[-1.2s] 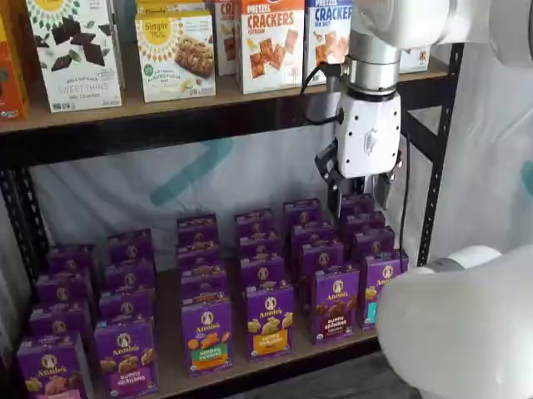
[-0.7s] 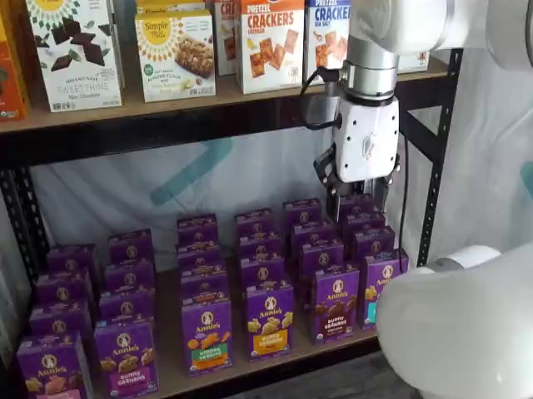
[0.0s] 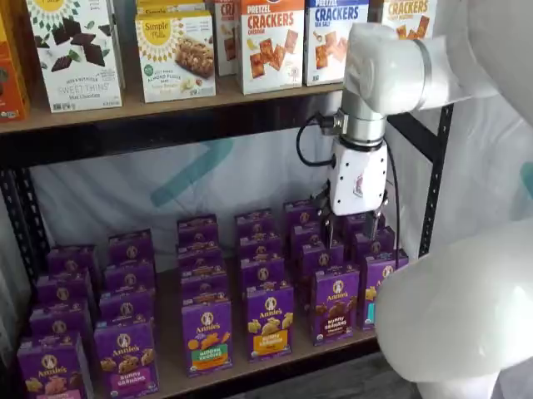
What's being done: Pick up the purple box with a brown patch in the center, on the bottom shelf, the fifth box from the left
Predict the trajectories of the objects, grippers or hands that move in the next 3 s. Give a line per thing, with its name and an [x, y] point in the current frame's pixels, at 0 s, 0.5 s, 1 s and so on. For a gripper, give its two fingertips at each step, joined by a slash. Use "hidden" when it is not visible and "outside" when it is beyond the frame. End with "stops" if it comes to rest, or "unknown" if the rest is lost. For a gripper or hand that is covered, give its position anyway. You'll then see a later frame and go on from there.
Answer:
robot gripper: [329, 248]/[372, 240] [325, 267]/[367, 260] [322, 286]/[362, 279] [319, 304]/[359, 296] [320, 308]/[358, 301] [319, 302]/[355, 294] [318, 296]/[354, 288]

